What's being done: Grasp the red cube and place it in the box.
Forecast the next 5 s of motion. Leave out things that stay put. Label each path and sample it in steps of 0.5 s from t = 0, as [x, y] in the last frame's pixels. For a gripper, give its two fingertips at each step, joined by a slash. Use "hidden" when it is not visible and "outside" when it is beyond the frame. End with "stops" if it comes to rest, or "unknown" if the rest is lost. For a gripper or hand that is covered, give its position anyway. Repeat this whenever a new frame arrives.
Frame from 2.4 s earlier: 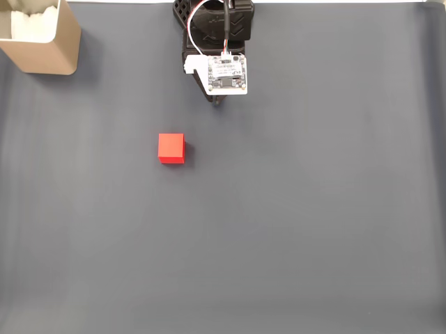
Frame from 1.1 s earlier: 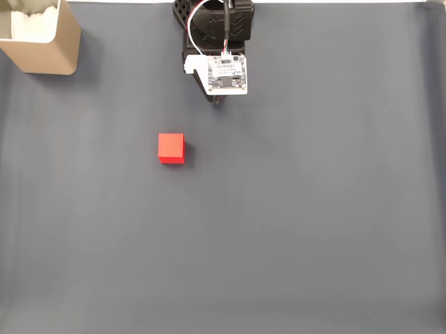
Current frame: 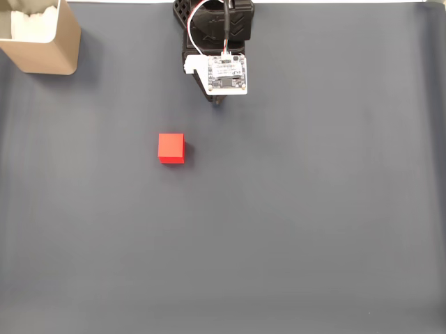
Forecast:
gripper: [220, 96]/[220, 96] [220, 96]/[220, 96] [220, 96]/[220, 96] [220, 96]/[220, 96] [221, 105]/[221, 105] [221, 117]/[221, 117] [225, 114]/[225, 114] [227, 105]/[227, 105] [202, 108]/[202, 107] [166, 110]/[166, 108] [146, 126]/[152, 113]

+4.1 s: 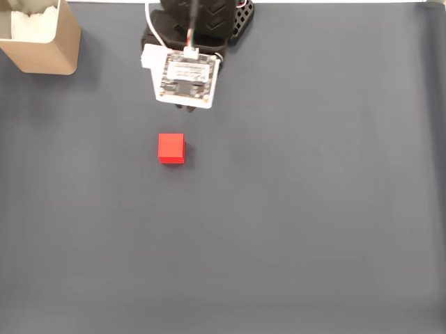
gripper: [194, 109]/[194, 109] [162, 110]/[163, 108] [144, 127]/[151, 111] [145, 134]/[153, 111] [145, 138]/[155, 107] [150, 137]/[160, 101] [150, 145]/[160, 106] [150, 152]/[163, 111] [152, 152]/[166, 113] [153, 152]/[167, 113] [156, 150]/[169, 111]

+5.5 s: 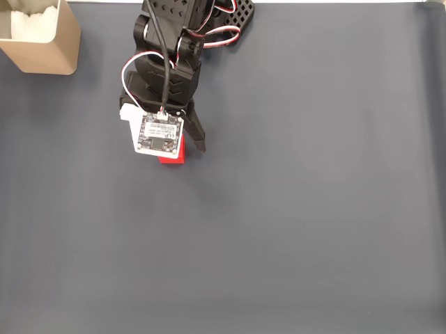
red cube: [171, 148] [171, 148] [172, 149] [172, 149] [172, 149] [171, 149] [171, 145] [163, 127] [131, 115] [81, 106] [38, 89]
gripper: [156, 151]/[169, 111] [158, 154]/[170, 115] [161, 155]/[172, 115] [162, 156]/[173, 116] [162, 157]/[174, 120] [162, 158]/[166, 144] [164, 153]/[169, 138] [159, 138]/[168, 123] [120, 128]/[135, 115] [63, 127]/[84, 118] [6, 119]/[33, 114]

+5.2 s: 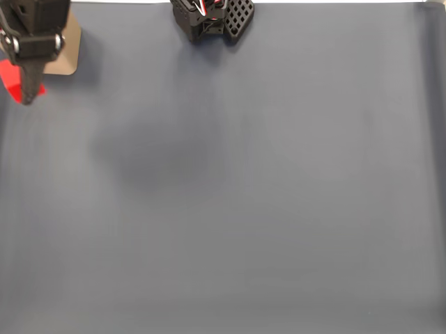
red cube: [21, 81] [12, 45] [3, 8] [4, 2] [9, 2] [14, 1] [12, 1] [40, 26] [40, 28] stops
gripper: outside/[16, 106] outside outside outside outside outside outside outside/[15, 32] outside/[37, 37] outside/[37, 38] outside

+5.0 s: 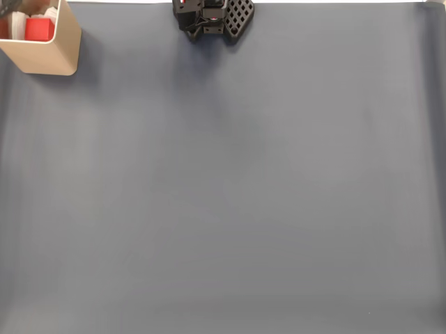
gripper: outside outside outside [86, 121]/[86, 121] [177, 136]/[177, 136] [222, 131]/[222, 131] [226, 128]/[226, 128] [223, 129]/[223, 129] [219, 115]/[219, 115] [219, 103]/[219, 103] [218, 96]/[218, 96]

